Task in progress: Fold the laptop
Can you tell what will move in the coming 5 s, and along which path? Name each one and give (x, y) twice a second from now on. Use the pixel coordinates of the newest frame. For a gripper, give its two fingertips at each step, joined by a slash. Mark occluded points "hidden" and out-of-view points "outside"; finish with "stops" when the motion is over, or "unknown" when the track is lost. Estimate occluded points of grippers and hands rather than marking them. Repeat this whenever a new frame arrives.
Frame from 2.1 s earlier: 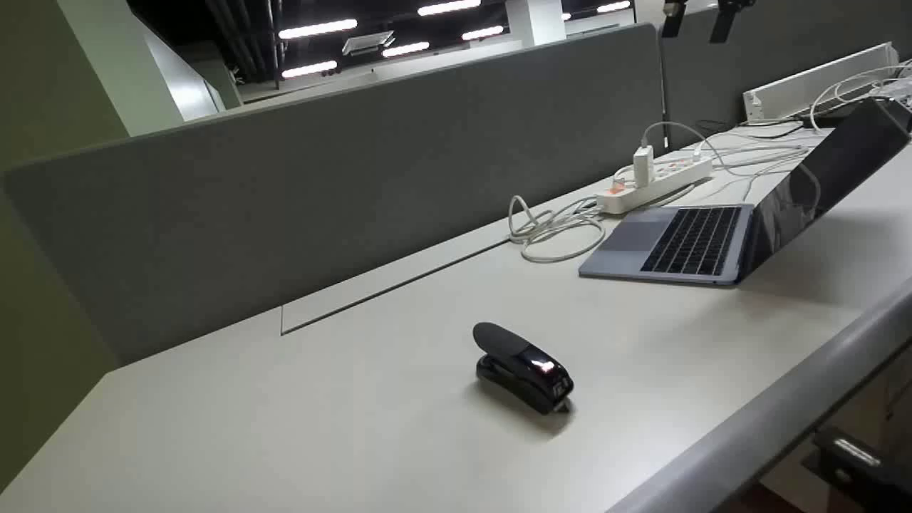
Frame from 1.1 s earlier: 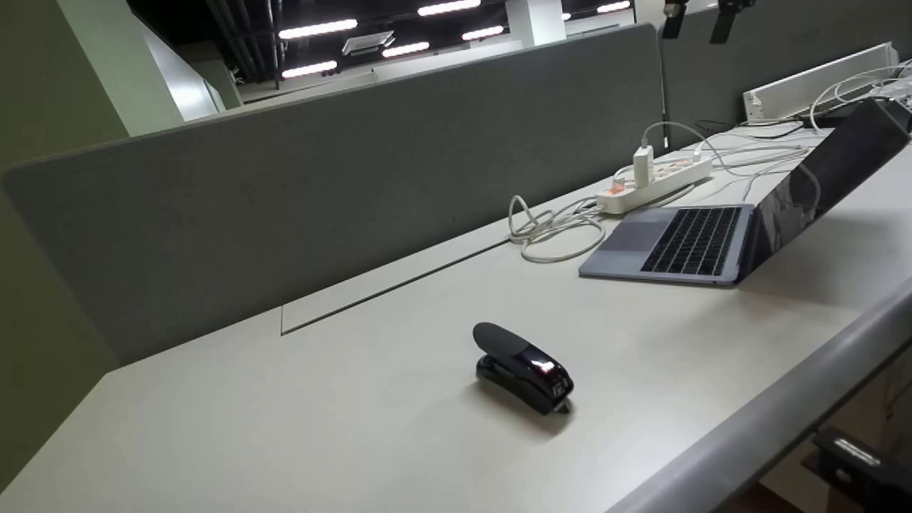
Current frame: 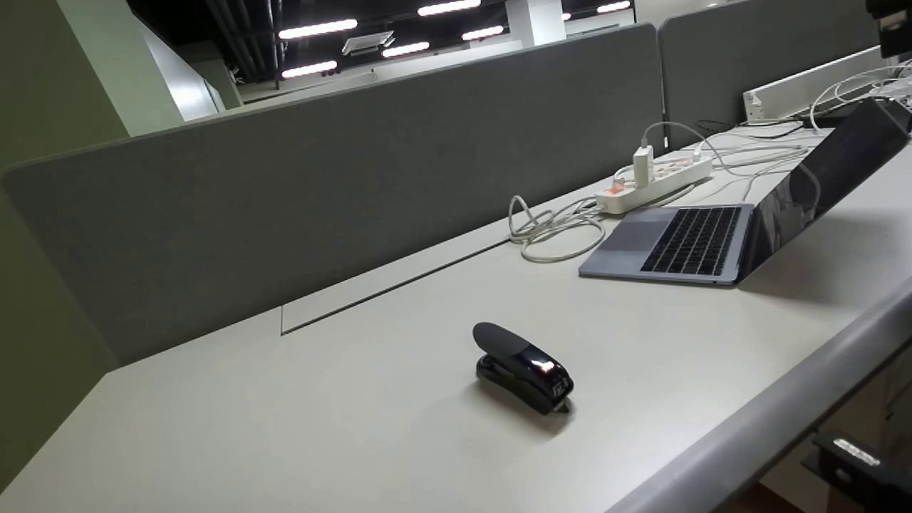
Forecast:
gray laptop with stickers: (740, 214) (740, 214) (740, 214) (740, 214) (734, 212) (712, 211) (692, 212) (679, 213) (673, 214) stops
black robot gripper: (891, 56)/(911, 54) outside outside (911, 123)/(909, 113) (888, 128)/(879, 115) (849, 124)/(839, 113) (800, 129)/(798, 116) (766, 131)/(768, 117) (745, 129)/(744, 118) (734, 126)/(729, 117) (702, 125)/(700, 116)

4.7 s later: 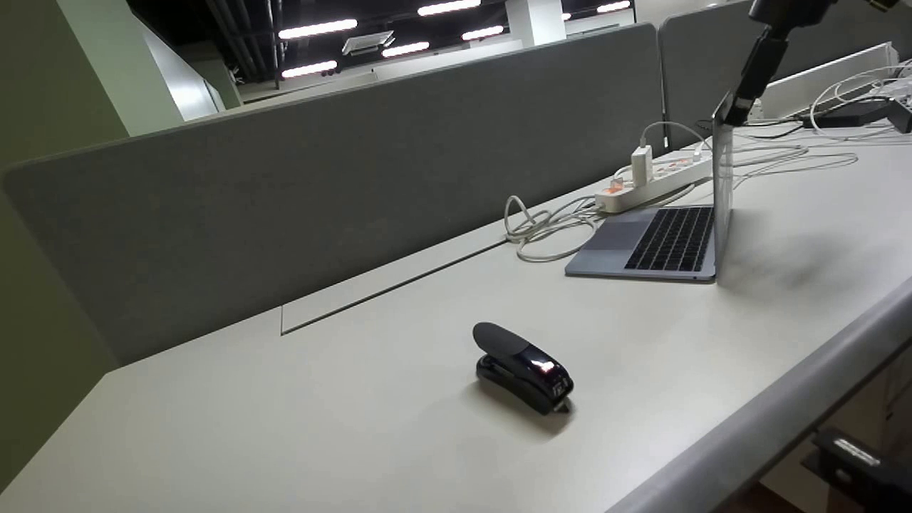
gray laptop with stickers: (670, 214) (667, 214) (662, 215) (658, 218) (656, 221) (654, 223) (652, 231) stops
black robot gripper: (731, 125)/(725, 117) (687, 124)/(688, 116) (668, 155)/(669, 143) (653, 182)/(655, 168) (639, 190)/(643, 176) (629, 194)/(636, 179) (622, 208)/(636, 193) (616, 219)/(635, 203) (610, 212)/(630, 199) (596, 205)/(616, 191) (592, 208)/(611, 194)

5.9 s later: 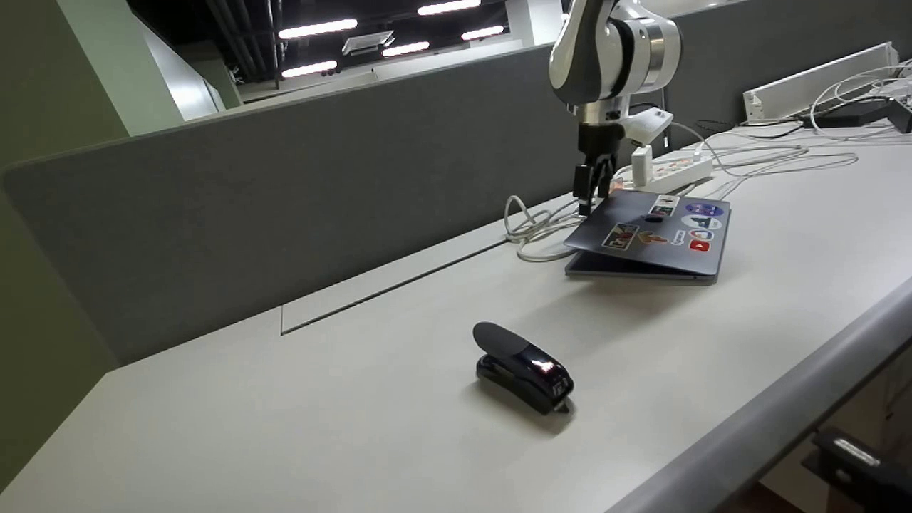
gray laptop with stickers: (650, 237) (650, 237) (651, 237) (651, 237) (651, 237) (673, 239) (703, 242) stops
black robot gripper: (584, 215)/(603, 198) (583, 216)/(601, 200) (582, 217)/(600, 201) (582, 218)/(599, 203) (584, 221)/(600, 205) (602, 222)/(617, 207) (626, 223)/(641, 207) (630, 216)/(646, 200) (643, 207)/(658, 190) (643, 221)/(657, 202) (641, 237)/(653, 218)

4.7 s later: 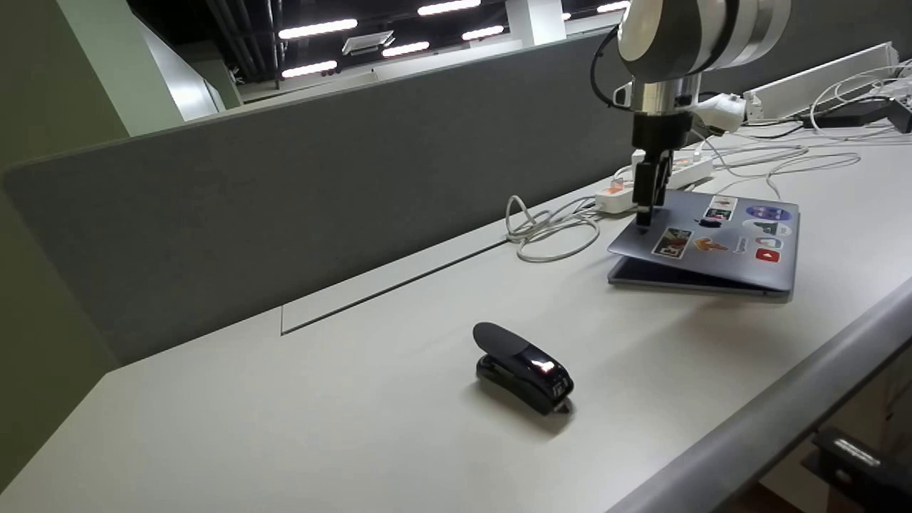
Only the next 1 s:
black robot gripper: (643, 225)/(657, 207) (643, 240)/(652, 222) (641, 242)/(650, 225)

